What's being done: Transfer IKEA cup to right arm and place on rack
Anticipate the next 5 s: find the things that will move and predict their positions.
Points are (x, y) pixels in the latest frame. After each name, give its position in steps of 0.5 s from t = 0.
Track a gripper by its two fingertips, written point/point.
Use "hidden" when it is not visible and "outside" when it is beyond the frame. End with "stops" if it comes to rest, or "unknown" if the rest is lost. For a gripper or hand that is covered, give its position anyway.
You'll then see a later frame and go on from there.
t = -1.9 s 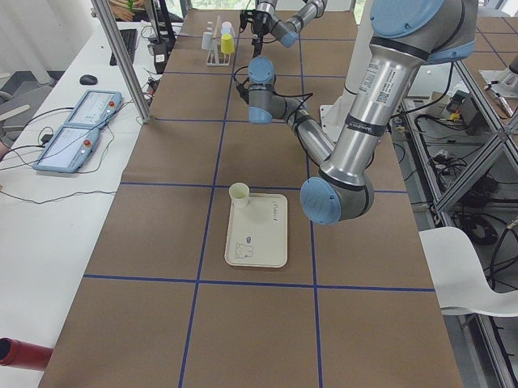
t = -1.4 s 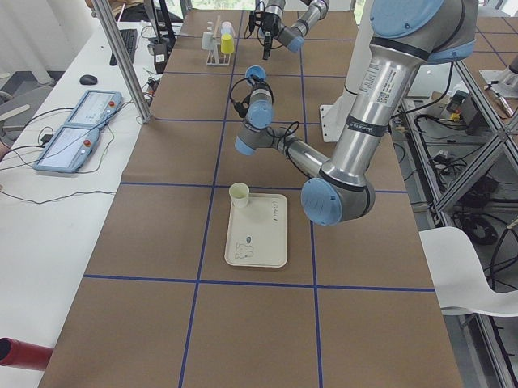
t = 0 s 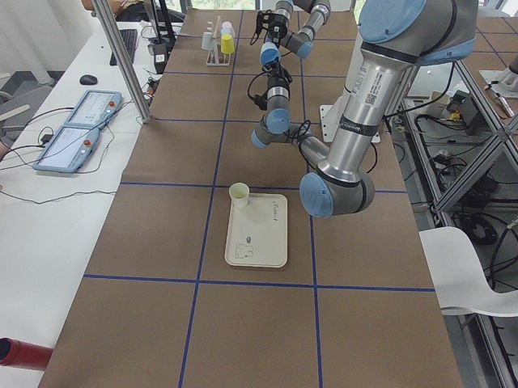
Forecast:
light blue cup: (270, 54) (273, 53) (277, 51) (264, 49) (236, 48) (212, 41) (198, 26) (200, 23) (203, 20) (205, 18) (207, 23)
robot's left gripper: (281, 58)/(280, 58) (286, 55)/(285, 55) (286, 55)/(285, 55) (289, 62)/(275, 53) (271, 83)/(258, 69) (241, 112)/(230, 94) (221, 140)/(213, 119) (204, 169)/(201, 146) (201, 189)/(201, 166) stops
robot's right gripper: (275, 39)/(273, 59) (276, 39)/(274, 59) (276, 41)/(274, 58) (275, 41)/(273, 56) (247, 44)/(245, 56) (211, 39)/(211, 44) (196, 22)/(197, 21) (194, 12)/(193, 7) (203, 17)/(202, 12) (206, 20)/(205, 16) (208, 22)/(208, 18)

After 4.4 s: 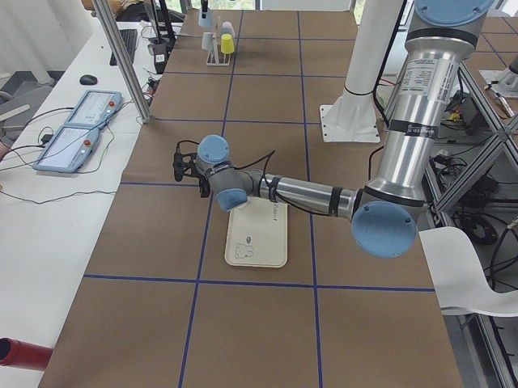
light blue cup: (205, 18) (207, 22) (209, 26) (209, 30) (208, 33) stops
cream cup: hidden hidden hidden hidden hidden hidden hidden (239, 195) (239, 195) (237, 185) (234, 162)
robot's left gripper: (202, 191)/(202, 168) (203, 191)/(202, 168) (203, 191)/(202, 168) (204, 192)/(203, 168) (207, 198)/(205, 175) (212, 208)/(210, 186) (219, 211)/(219, 190) (230, 211)/(230, 191) (239, 211)/(239, 193) (241, 204)/(242, 199) (237, 176)/(237, 176)
robot's right gripper: (205, 20)/(204, 15) (208, 22)/(208, 18) (209, 24)/(209, 20) (211, 28)/(210, 23) (211, 31)/(210, 24) (208, 30)/(207, 23) (208, 29)/(207, 24) (209, 30)/(208, 24) stops

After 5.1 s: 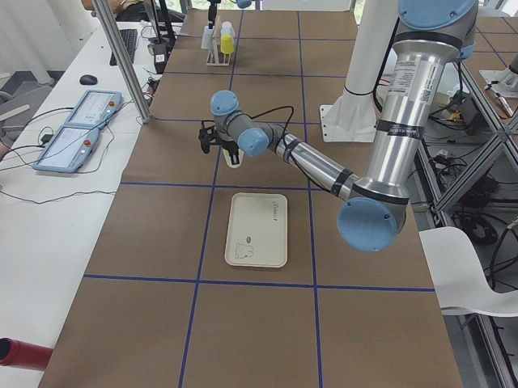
cream cup: (233, 156) hidden hidden hidden (261, 40) (264, 40) (268, 40) (273, 40) (267, 41) (249, 44) (230, 41)
robot's left gripper: (236, 165)/(236, 164) (247, 120)/(246, 120) (258, 86)/(258, 85) (265, 58)/(265, 57) (268, 48)/(267, 48) (271, 48)/(270, 48) (279, 47)/(278, 46) (283, 46)/(282, 46) (286, 50)/(279, 43) (275, 64)/(262, 47) (244, 112)/(236, 91)
robot's right gripper: (212, 31)/(213, 27) (223, 37)/(227, 38) (233, 36)/(238, 46) (256, 33)/(257, 51) (267, 30)/(267, 51) (272, 26)/(271, 48) (273, 26)/(273, 49) (274, 27)/(273, 49) (274, 31)/(273, 48) (263, 30)/(262, 46) (228, 37)/(227, 45)

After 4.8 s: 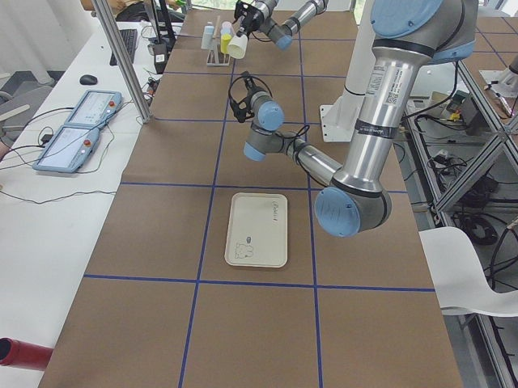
cream cup: (237, 46) (213, 31) (206, 20) (200, 9) (203, 13) (206, 17) (208, 18) (209, 19) (209, 25) stops
robot's left gripper: (255, 95)/(246, 75) (213, 153)/(209, 130) (169, 205)/(174, 181) (158, 248)/(171, 225) (172, 266)/(184, 242) (178, 263)/(188, 239) (178, 262)/(188, 238) (178, 262)/(188, 237) (180, 261)/(190, 236) (182, 259)/(191, 233) (185, 252)/(192, 225)
robot's right gripper: (240, 38)/(238, 49) (210, 26)/(211, 28) (201, 11)/(201, 7) (200, 10)/(200, 5) (202, 15)/(202, 9) (205, 18)/(205, 13) (207, 20)/(207, 14) (207, 20)/(207, 15) (208, 22)/(208, 16) (213, 19)/(213, 12) (231, 11)/(230, 4)

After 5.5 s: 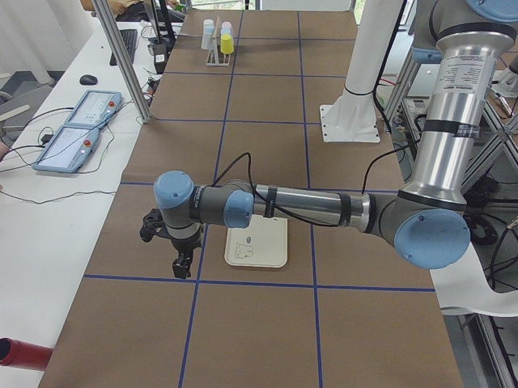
robot's left gripper: (186, 274)/(197, 247) (214, 272)/(222, 244) (222, 269)/(231, 241) (224, 270)/(232, 242) (217, 261)/(227, 234) (217, 262)/(226, 235) (216, 265)/(225, 237) (220, 258)/(229, 230) (233, 254)/(241, 226) (237, 253)/(245, 225) (233, 250)/(242, 222)

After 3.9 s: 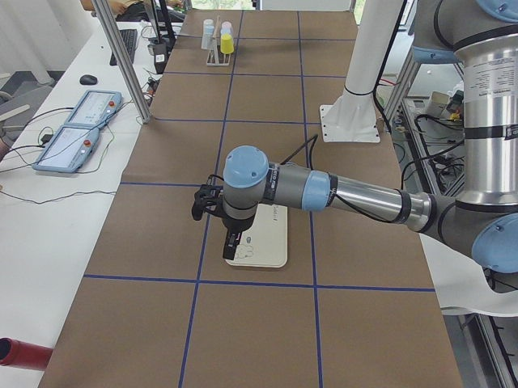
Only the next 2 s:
robot's left gripper: (231, 254)/(240, 226) (237, 254)/(245, 226) (235, 251)/(244, 223) (228, 246)/(238, 219) (225, 236)/(237, 209)

